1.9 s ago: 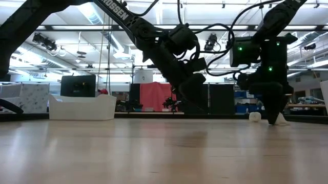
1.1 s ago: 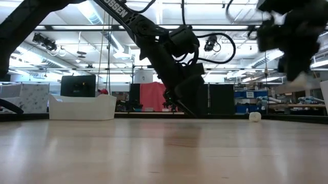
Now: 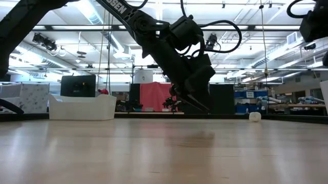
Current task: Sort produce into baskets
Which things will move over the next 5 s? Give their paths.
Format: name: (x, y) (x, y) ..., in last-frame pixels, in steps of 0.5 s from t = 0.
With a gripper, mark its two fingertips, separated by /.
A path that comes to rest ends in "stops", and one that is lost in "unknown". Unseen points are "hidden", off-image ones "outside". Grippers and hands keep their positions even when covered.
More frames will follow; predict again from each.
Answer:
white garlic bulb: (255, 117) (255, 117) (255, 117) (255, 117) (254, 117) (261, 103) (287, 76) hidden hidden hidden hidden
robot's left gripper: (204, 109)/(213, 109) (205, 108)/(214, 109) (207, 120)/(216, 122) (210, 121)/(218, 123) (208, 123)/(216, 126) (211, 117)/(219, 120) (214, 81)/(223, 81) (209, 59)/(218, 59) (201, 50)/(212, 52) (204, 39)/(217, 38) (201, 26)/(212, 23)
robot's right gripper: outside (279, 74)/(281, 78) (255, 91)/(263, 90) (252, 109)/(260, 107) (251, 119)/(256, 117) (251, 108)/(252, 108) (278, 73)/(278, 75) outside outside outside outside/(313, 97)

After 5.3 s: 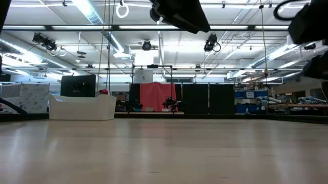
robot's left gripper: (197, 31)/(208, 30) (194, 35)/(205, 33) (196, 33)/(207, 31) (195, 34)/(206, 33) (195, 27)/(207, 24) (188, 15)/(193, 12) (147, 11)/(149, 5) (109, 21)/(107, 15) (97, 32)/(92, 26) (99, 36)/(96, 30) (85, 28)/(81, 21)
robot's right gripper: outside outside outside outside (261, 18)/(250, 29) (228, 5)/(227, 7) outside outside (219, 0)/(219, 0) (239, 12)/(239, 12) (251, 26)/(251, 26)

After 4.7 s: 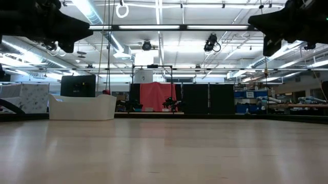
robot's left gripper: (93, 32)/(90, 26) (84, 33)/(80, 27) (84, 35)/(80, 30) (87, 52)/(82, 47) (87, 49)/(83, 44) (88, 45)/(83, 40) (83, 21)/(77, 11) (82, 15)/(75, 4) (86, 56)/(82, 50) stops
robot's right gripper: (247, 20)/(247, 20) (252, 28)/(252, 29) (259, 44)/(258, 44) (262, 43)/(262, 44) (263, 42)/(262, 43) stops

